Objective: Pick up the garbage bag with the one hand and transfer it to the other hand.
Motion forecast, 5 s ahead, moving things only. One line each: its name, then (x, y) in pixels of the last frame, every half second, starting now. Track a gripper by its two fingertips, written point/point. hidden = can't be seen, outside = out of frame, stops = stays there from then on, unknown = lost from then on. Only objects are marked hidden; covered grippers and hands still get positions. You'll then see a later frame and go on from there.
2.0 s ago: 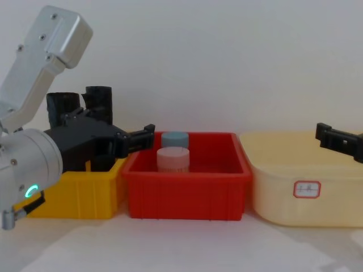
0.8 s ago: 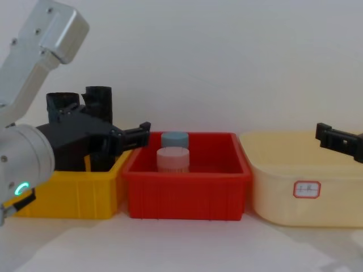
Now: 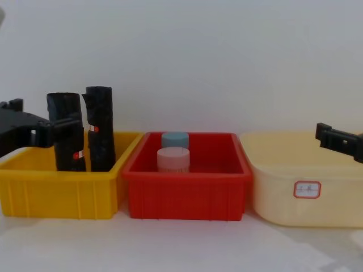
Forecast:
black garbage bag roll: (69, 146) (69, 146) (69, 146) (69, 146) (73, 137) (91, 100) (131, 51) (172, 37) (199, 50) (225, 63) (240, 73)
left gripper: (77, 127)/(18, 107) (62, 127)/(6, 112) (74, 124)/(22, 110) (84, 117)/(40, 109) (89, 106)/(60, 101) (105, 68)/(82, 65) (144, 18)/(121, 17) (187, 3)/(163, 3) (216, 10)/(193, 11) (246, 18)/(223, 18) (263, 25)/(240, 25)

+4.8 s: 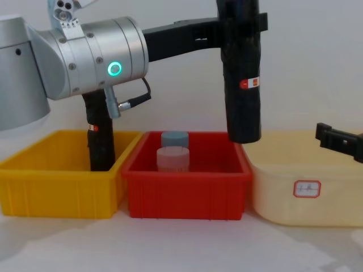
black garbage bag roll: (241, 70) (238, 76) (238, 78) (238, 78) (238, 78) (238, 78) (238, 77) (238, 76) (238, 75) (249, 65) (282, 66)
left gripper: (264, 22)/(241, 23) (261, 29)/(239, 29) (260, 32)/(238, 31) (260, 32)/(238, 31) (260, 32)/(238, 31) (260, 32)/(238, 31) (261, 31)/(238, 31) (261, 31)/(238, 31) (261, 31)/(238, 31) (268, 32)/(225, 32) (269, 32)/(222, 32)
right gripper: (320, 133)/(362, 125) (307, 120)/(358, 113) (276, 109)/(323, 104) (257, 110)/(302, 104) (238, 111)/(282, 103) (220, 112)/(264, 103) (220, 109)/(255, 102) (220, 106)/(246, 102) (220, 104)/(237, 101) (231, 93)/(248, 91) (264, 93)/(282, 90)

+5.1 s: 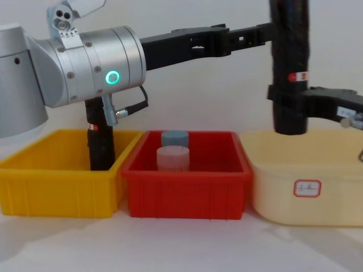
black garbage bag roll: (290, 67) (341, 75) (362, 79) (355, 147) (328, 161) (301, 176) stops
left gripper: (269, 32)/(222, 32) (269, 32)/(222, 32) (269, 32)/(222, 32) (269, 32)/(222, 32) (263, 31)/(216, 31) (258, 31)/(210, 30) (210, 29)/(162, 26) (153, 29)/(103, 23) (128, 29)/(76, 21) (112, 28)/(59, 20) (98, 28)/(45, 19)
right gripper: (271, 93)/(289, 91) (323, 100)/(341, 97) (346, 104)/(362, 101) (352, 105)/(362, 103) (341, 96)/(362, 92) (331, 87)/(362, 82) (289, 92)/(329, 85) (251, 94)/(293, 86) (220, 102)/(261, 91) (190, 112)/(229, 98) (165, 122)/(202, 105)

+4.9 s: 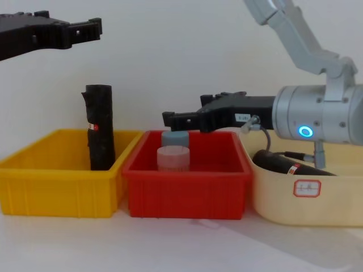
pink-lidded toothpick jar: (173, 173) (173, 173) (173, 173) (173, 173) (173, 173) (177, 172) (180, 171) (191, 120) (247, 80) hidden hidden
right gripper: (166, 120)/(204, 103) (159, 133)/(195, 114) (154, 143)/(188, 124) (153, 155)/(187, 134) (155, 162)/(186, 143) (161, 165)/(178, 155) (166, 163)/(180, 154) (176, 106)/(191, 101) (234, 66)/(250, 63) (263, 77)/(287, 73) (292, 88)/(325, 83)

